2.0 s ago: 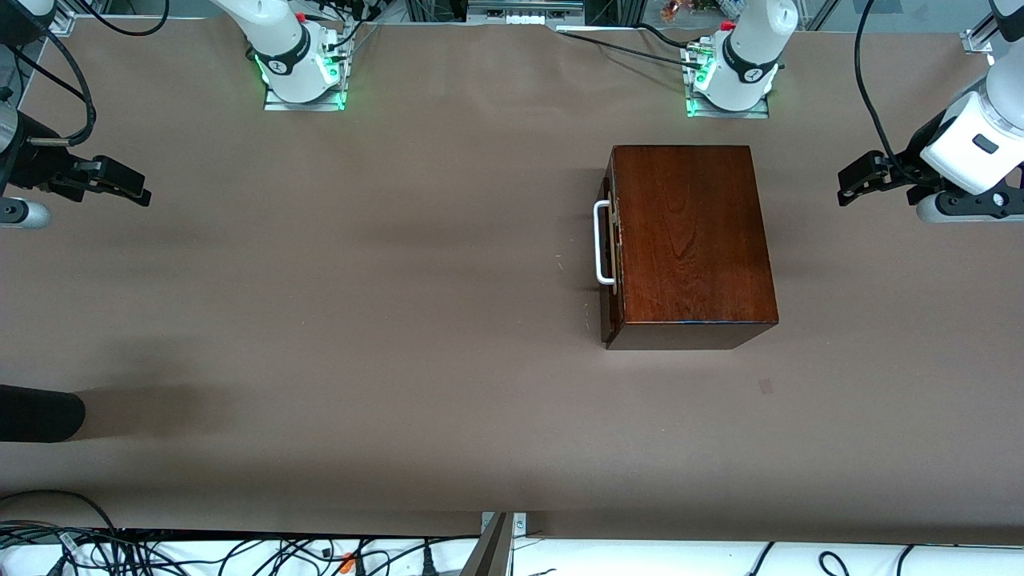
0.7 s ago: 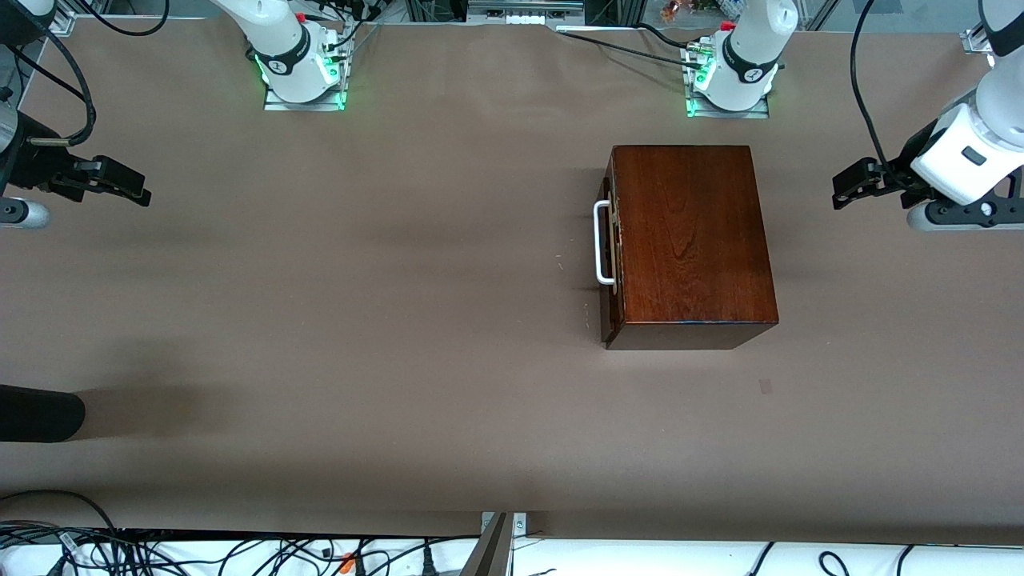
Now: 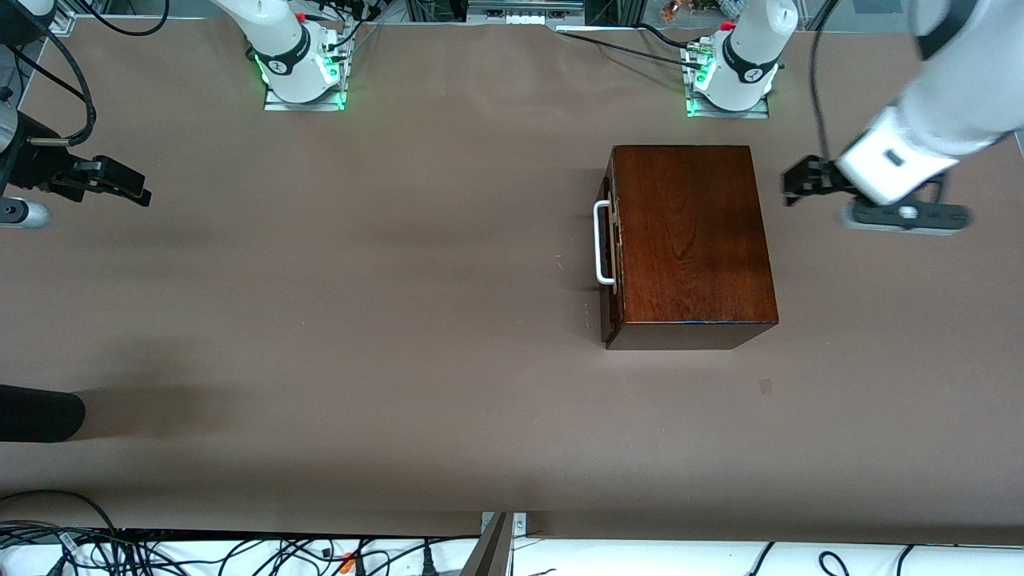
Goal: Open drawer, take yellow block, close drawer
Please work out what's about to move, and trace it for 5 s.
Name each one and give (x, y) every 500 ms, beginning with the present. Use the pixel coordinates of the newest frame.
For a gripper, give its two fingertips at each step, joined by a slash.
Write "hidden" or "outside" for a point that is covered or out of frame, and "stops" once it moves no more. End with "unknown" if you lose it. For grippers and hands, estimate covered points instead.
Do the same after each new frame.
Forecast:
wooden drawer with white handle: (677, 245) (677, 245) (677, 245) (677, 245) (677, 245) (677, 245) (677, 245) (677, 245) (662, 245) (647, 245) (633, 245)
robot's left gripper: (790, 200)/(853, 204) (672, 207)/(732, 212) (568, 210)/(623, 210) (545, 223)/(594, 219) (550, 236)/(595, 231) (554, 236)/(598, 229) (556, 239)/(600, 233) (555, 241)/(598, 234) (539, 242)/(582, 235) (524, 243)/(567, 236) (511, 242)/(555, 236)

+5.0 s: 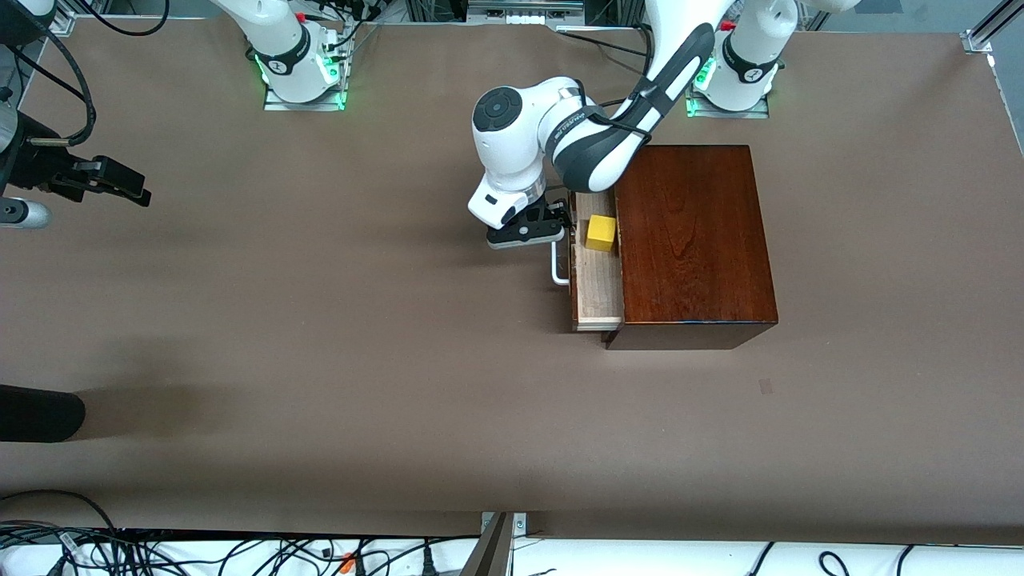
robot's left gripper: (511, 242)/(555, 236) (497, 242)/(541, 237) (500, 240)/(544, 235) (508, 223)/(555, 219) (573, 213)/(633, 212) (733, 220)/(799, 225) (834, 205)/(900, 210) (843, 195)/(907, 196) stops
robot's right gripper: (84, 196)/(145, 200) (84, 196)/(145, 200) (84, 196)/(145, 200) (84, 196)/(145, 200) (80, 194)/(139, 207) (142, 192)/(194, 217) (275, 158)/(314, 197) (436, 144)/(453, 191) (543, 151)/(541, 199) (584, 171)/(576, 216) (583, 195)/(577, 237)

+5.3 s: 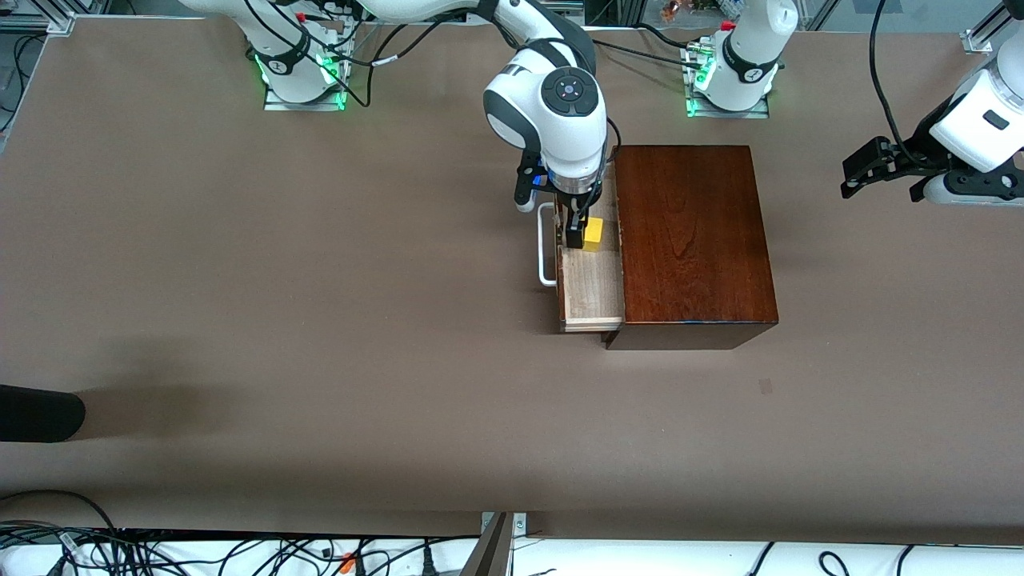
yellow block: (587, 232) (587, 232) (561, 226) (521, 217) (482, 208) (407, 236) (315, 283) (271, 315) (289, 329) (306, 343) (307, 344)
robot's left gripper: (846, 192)/(910, 195) (845, 189)/(909, 192) (845, 189)/(909, 192) (846, 189)/(910, 192) (840, 186)/(905, 191) (780, 149)/(840, 168) (669, 146)/(708, 186) (553, 141)/(566, 191) (534, 195)/(527, 239) (533, 203)/(520, 243) (533, 211)/(520, 249)
robot's right gripper: (585, 201)/(579, 242) (588, 207)/(582, 248) (588, 218)/(584, 242) (577, 195)/(574, 221) (494, 179)/(501, 209) (337, 219)/(357, 243) (247, 277)/(273, 291) (248, 324)/(274, 327) (273, 343)/(298, 344) (292, 344)/(316, 345) (282, 345)/(323, 347)

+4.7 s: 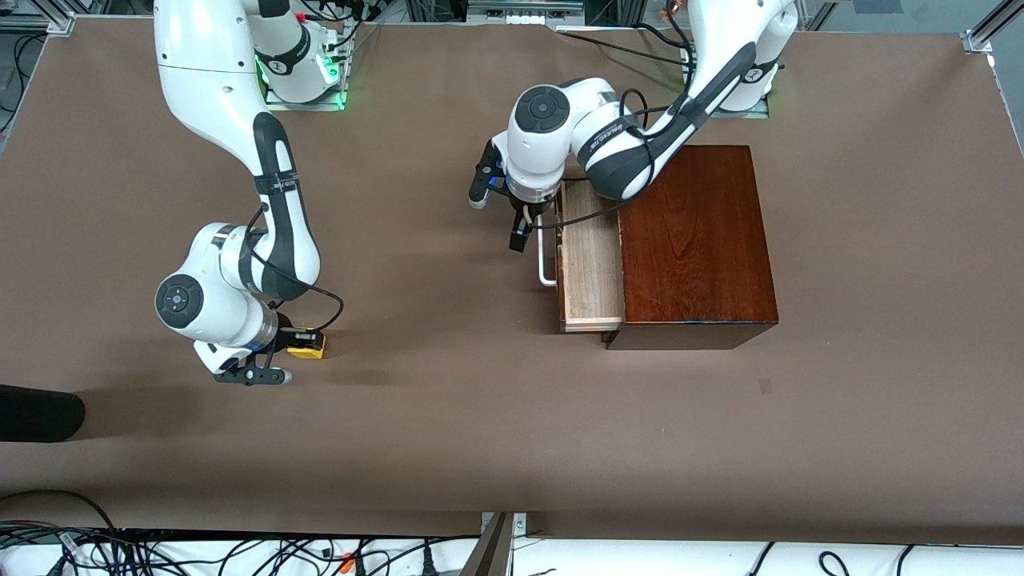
wooden drawer with white handle: (621, 245) (621, 245) (625, 245) (644, 245) (655, 245) (662, 245) (670, 245) stops
robot's left gripper: (532, 207)/(520, 246) (534, 212)/(521, 250) (539, 210)/(528, 249) (558, 210)/(549, 251) (571, 210)/(565, 251) (577, 210)/(573, 252) (583, 210)/(579, 253) (590, 219)/(588, 261) (583, 218)/(582, 262) (556, 197)/(567, 241) (614, 201)/(649, 241)
robot's right gripper: (291, 344)/(317, 345) (277, 345)/(319, 347) (234, 313)/(277, 316) (180, 275)/(230, 276) (122, 232)/(181, 231) (87, 213)/(148, 212) (86, 206)/(147, 205) (87, 206)/(148, 205) (89, 206)/(151, 205) (87, 205)/(149, 205) (83, 211)/(145, 212)

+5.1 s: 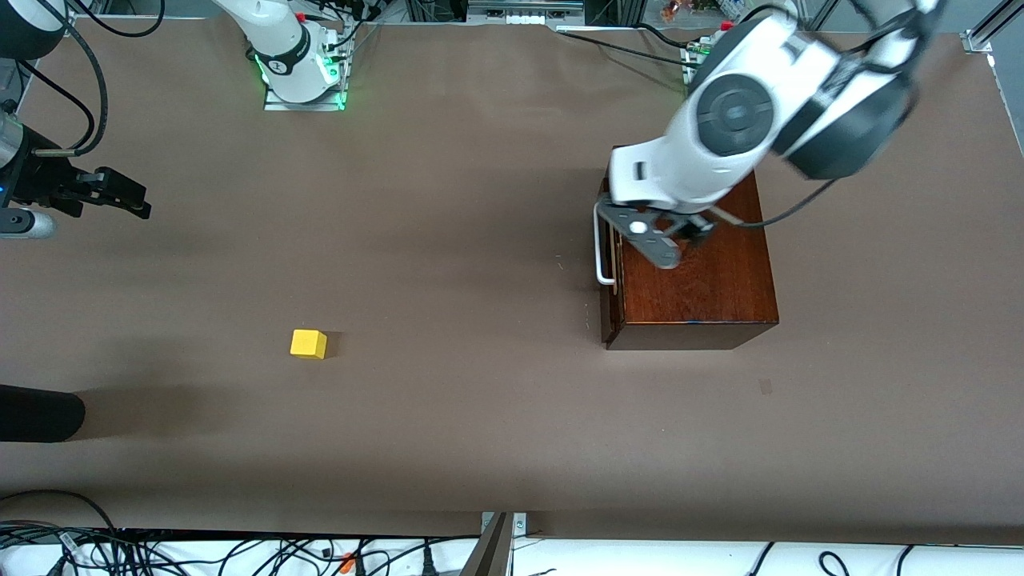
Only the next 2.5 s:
robot's left gripper: (634, 196)/(676, 234) (738, 210)/(798, 237) (835, 197)/(906, 208) (852, 209)/(920, 210) stops

